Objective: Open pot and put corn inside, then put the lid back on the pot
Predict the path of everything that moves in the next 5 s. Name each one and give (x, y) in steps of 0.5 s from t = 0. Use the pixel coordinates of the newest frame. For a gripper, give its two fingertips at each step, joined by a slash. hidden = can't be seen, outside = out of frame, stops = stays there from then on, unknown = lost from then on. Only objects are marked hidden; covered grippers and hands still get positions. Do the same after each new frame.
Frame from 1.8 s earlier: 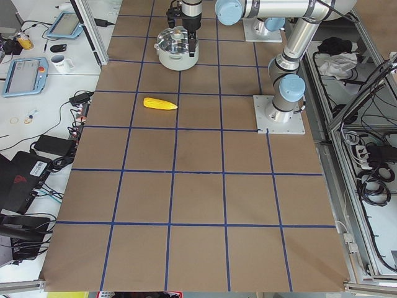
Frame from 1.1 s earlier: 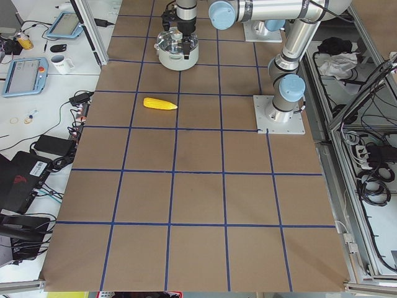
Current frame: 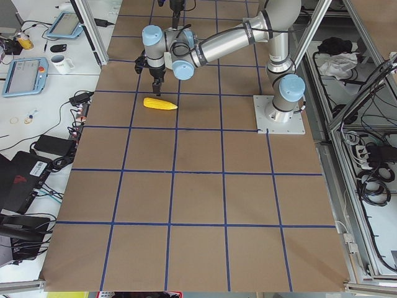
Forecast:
yellow corn cob: (159, 104) (159, 104) (159, 104) (160, 102) (161, 87) (163, 72) (165, 58) (169, 50) (174, 42) (177, 39) (177, 40)
left gripper: (158, 96)/(159, 86) (157, 107)/(158, 96) (157, 110)/(158, 101) (158, 107)/(158, 100) (160, 92)/(160, 84) (162, 76)/(162, 69) (164, 62)/(165, 55) (168, 54)/(169, 47) (173, 46)/(173, 39) (176, 43)/(176, 36) (177, 44)/(177, 37)
right gripper: (175, 30)/(176, 22) (175, 34)/(176, 26) (176, 37)/(176, 29) (176, 38)/(176, 32) outside outside outside outside outside outside outside

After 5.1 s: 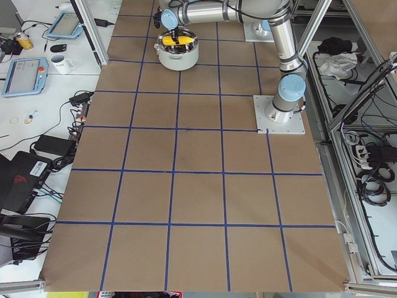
yellow corn cob: (177, 40) (177, 45) (177, 49) stops
glass pot lid: hidden hidden hidden hidden hidden (176, 30) (176, 35) (177, 38) stops
left gripper: (177, 44)/(177, 37) (176, 44)/(176, 36) (176, 41)/(176, 32) (173, 35)/(174, 26) (171, 35)/(171, 27) (179, 39)/(179, 30) (179, 42)/(179, 33) (179, 45)/(179, 35) stops
right gripper: outside outside outside outside outside (174, 28)/(175, 24) (175, 32)/(176, 28) stops

